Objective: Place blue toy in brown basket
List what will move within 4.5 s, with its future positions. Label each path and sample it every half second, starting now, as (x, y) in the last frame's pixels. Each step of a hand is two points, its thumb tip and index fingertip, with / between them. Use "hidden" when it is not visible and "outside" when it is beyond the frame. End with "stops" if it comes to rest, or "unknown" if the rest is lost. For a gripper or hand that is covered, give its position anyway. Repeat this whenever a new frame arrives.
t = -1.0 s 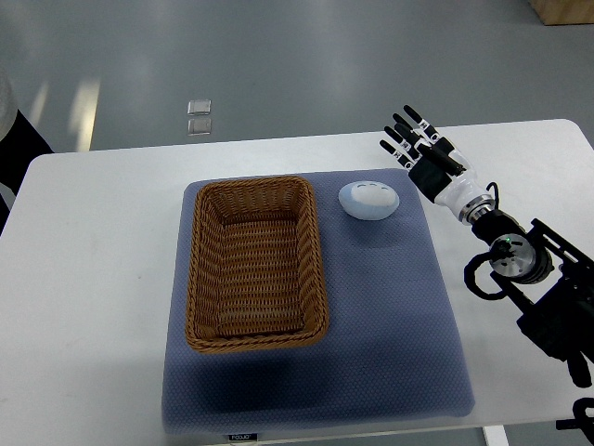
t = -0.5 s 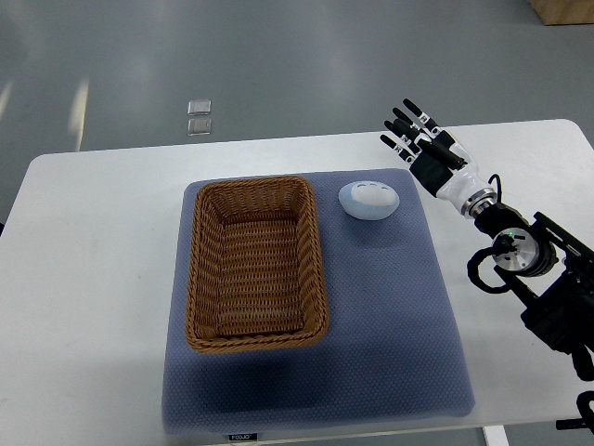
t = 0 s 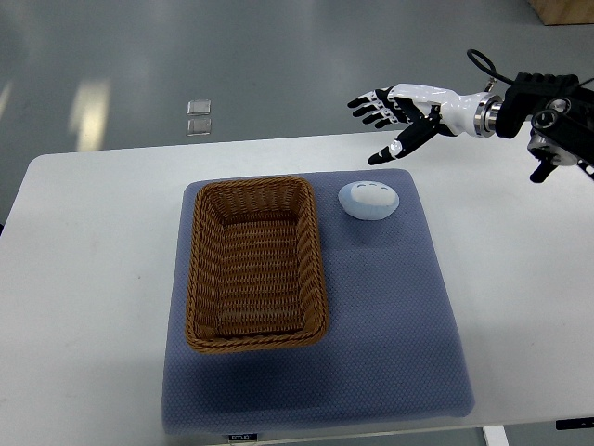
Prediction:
light blue plush toy: (368, 200) (368, 200) (368, 200) (367, 200) (317, 201) (254, 203) (238, 234) (236, 269) (242, 283) (249, 291)
black and white robot hand: (370, 161)/(349, 104) (374, 191)/(352, 139) (377, 215)/(355, 168) (372, 212)/(361, 175) (323, 213)/(311, 175) (262, 214)/(248, 173) (248, 248)/(222, 200) (246, 249)/(212, 191) (271, 93)/(253, 31) (354, 49)/(354, 10)

